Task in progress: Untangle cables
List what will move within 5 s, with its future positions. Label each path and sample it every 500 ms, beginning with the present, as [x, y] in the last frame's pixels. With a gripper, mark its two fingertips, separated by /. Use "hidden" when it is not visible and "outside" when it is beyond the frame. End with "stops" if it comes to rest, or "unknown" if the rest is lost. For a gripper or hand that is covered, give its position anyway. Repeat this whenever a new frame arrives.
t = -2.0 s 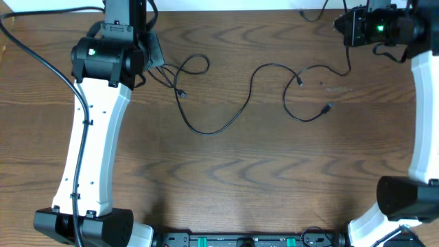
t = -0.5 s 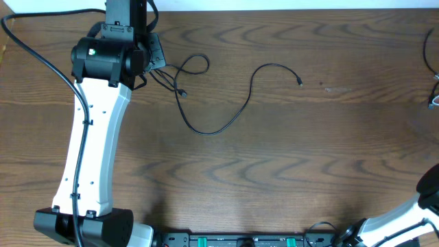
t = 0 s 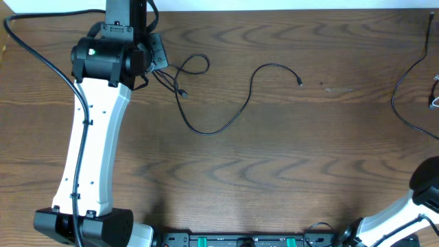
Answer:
long black cable: [209, 89] [216, 96] [212, 107] [210, 112] [210, 112] [210, 112] [210, 112] [210, 112] [213, 110] [234, 89] [306, 73]
robot's left gripper: [149, 54]/[150, 54] [194, 92]/[195, 92] [213, 110]/[240, 109] [163, 79]/[195, 70] [102, 86]/[129, 66] [83, 100]/[109, 76] [84, 102]/[110, 79] [85, 105]/[111, 81] stops
robot's right gripper: [435, 18]/outside [354, 16]/[386, 16] [342, 20]/[373, 20] [309, 32]/[338, 28] [237, 72]/[260, 56] [190, 117]/[205, 92] [179, 134]/[189, 113] [182, 131]/[188, 121] [186, 122]/[186, 122] [217, 68]/[217, 68] [342, 11]/[342, 11]

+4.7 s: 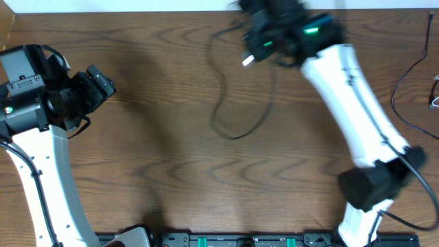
long black cable: [247, 77] [345, 71] [401, 80] [400, 86] [394, 97] [391, 103] stops
robot's left gripper: [85, 106]/[111, 82] [91, 104]/[118, 81] [102, 96]/[130, 77] [109, 93]/[138, 75] stops
robot's right gripper: [257, 36]/[257, 36] [398, 11]/[398, 11] outside outside [411, 35]/outside [352, 43]/[394, 39] [355, 56]/[399, 54] [356, 59]/[400, 58] [372, 33]/[424, 25] [361, 69]/[411, 60] [342, 117]/[388, 110]

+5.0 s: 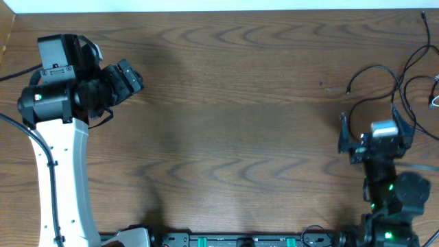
robot's left gripper: [111, 95]/[140, 77] [111, 95]/[140, 77] [111, 95]/[140, 77] [111, 95]/[140, 77] [111, 95]/[140, 77] [110, 97]/[139, 79] [93, 81]/[129, 71] [107, 118]/[143, 115] [119, 137]/[153, 135] stops
robot's right gripper: [342, 117]/[388, 110] [330, 137]/[372, 130] [328, 140]/[369, 134] stops

